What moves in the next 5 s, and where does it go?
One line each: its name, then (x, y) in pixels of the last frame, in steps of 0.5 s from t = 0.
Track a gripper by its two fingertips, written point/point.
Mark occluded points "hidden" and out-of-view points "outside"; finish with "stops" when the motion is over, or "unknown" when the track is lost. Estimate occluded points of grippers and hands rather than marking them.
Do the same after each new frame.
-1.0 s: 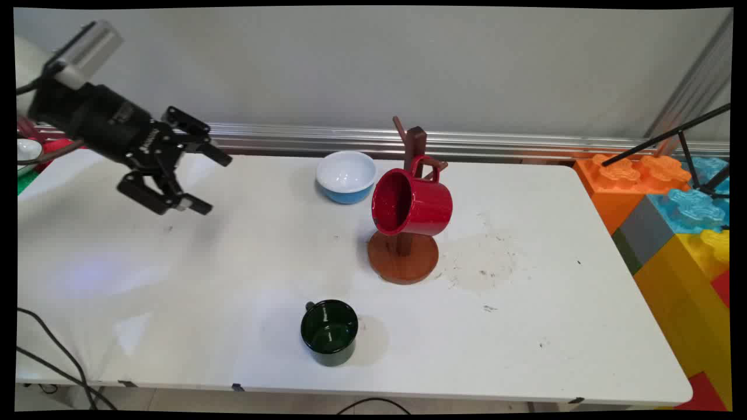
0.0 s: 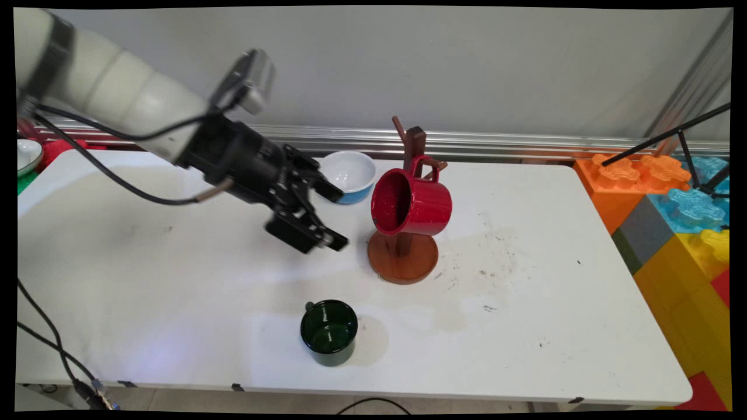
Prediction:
red mug: (413, 201) (413, 201) (413, 201) (413, 201) (417, 201) (425, 202) (436, 202) (419, 197) (392, 191) (365, 191) (340, 206)
robot gripper: (340, 196)/(343, 244) (386, 219)/(396, 263) (404, 219)/(421, 266) (414, 216)/(434, 253) (426, 221)/(437, 240) (437, 226)/(441, 236) (448, 228)/(450, 238) (426, 226)/(426, 236) (392, 223)/(391, 232) (361, 224)/(358, 233) (333, 233)/(330, 241)

